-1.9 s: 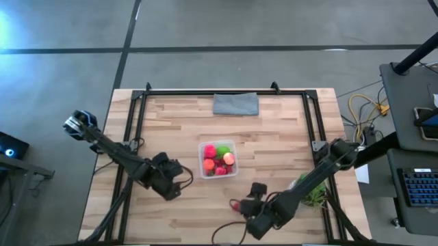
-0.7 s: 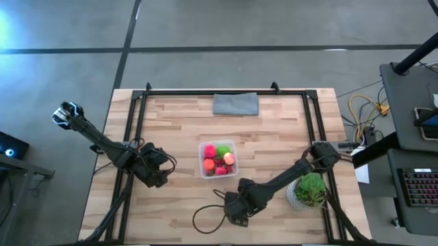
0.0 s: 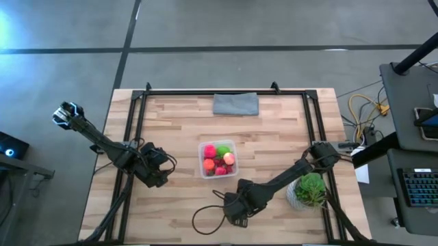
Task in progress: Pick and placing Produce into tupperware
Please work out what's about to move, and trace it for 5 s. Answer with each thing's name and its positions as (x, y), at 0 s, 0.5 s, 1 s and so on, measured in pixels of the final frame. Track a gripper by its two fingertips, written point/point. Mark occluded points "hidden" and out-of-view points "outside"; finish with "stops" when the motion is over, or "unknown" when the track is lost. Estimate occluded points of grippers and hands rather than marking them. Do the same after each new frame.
robot's left gripper: (166, 159)/(171, 171) (166, 159)/(171, 171) (166, 159)/(171, 171) (166, 158)/(171, 171) (166, 159)/(171, 172) (168, 149)/(171, 162) (163, 146)/(162, 159) (157, 143)/(153, 157) (158, 142)/(151, 155) (168, 139)/(165, 151) (147, 119)/(143, 137)
robot's right gripper: (237, 209)/(238, 198) (236, 208)/(237, 200) (236, 207)/(237, 200) (222, 178)/(226, 172) (216, 162)/(222, 156) (205, 154)/(210, 147) (224, 156)/(230, 150) (251, 144)/(251, 138) (279, 149)/(273, 142) (289, 149)/(283, 141) (292, 150)/(285, 142)

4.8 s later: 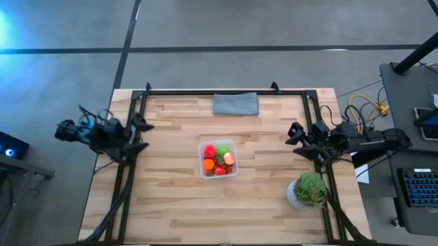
robot's left gripper: (161, 132)/(156, 147) (104, 88)/(101, 106) (56, 81)/(46, 103) (38, 85)/(29, 107) (107, 106)/(102, 122) (106, 102)/(100, 119) (144, 117)/(142, 133) (164, 125)/(163, 139) (172, 134)/(172, 146) (172, 131)/(173, 143) (171, 128)/(173, 140)
robot's right gripper: (292, 150)/(285, 142) (292, 150)/(285, 142) (292, 150)/(285, 143) (292, 150)/(284, 143) (283, 151)/(277, 144) (276, 152)/(270, 145) (277, 152)/(271, 145) (277, 152)/(271, 145) (277, 153)/(271, 146) (279, 157)/(272, 151) (284, 146)/(279, 139)

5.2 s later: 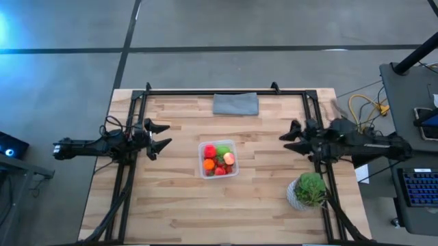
robot's right gripper: (282, 146)/(278, 140) (293, 144)/(288, 137) (286, 148)/(282, 141) (282, 156)/(278, 148) stops

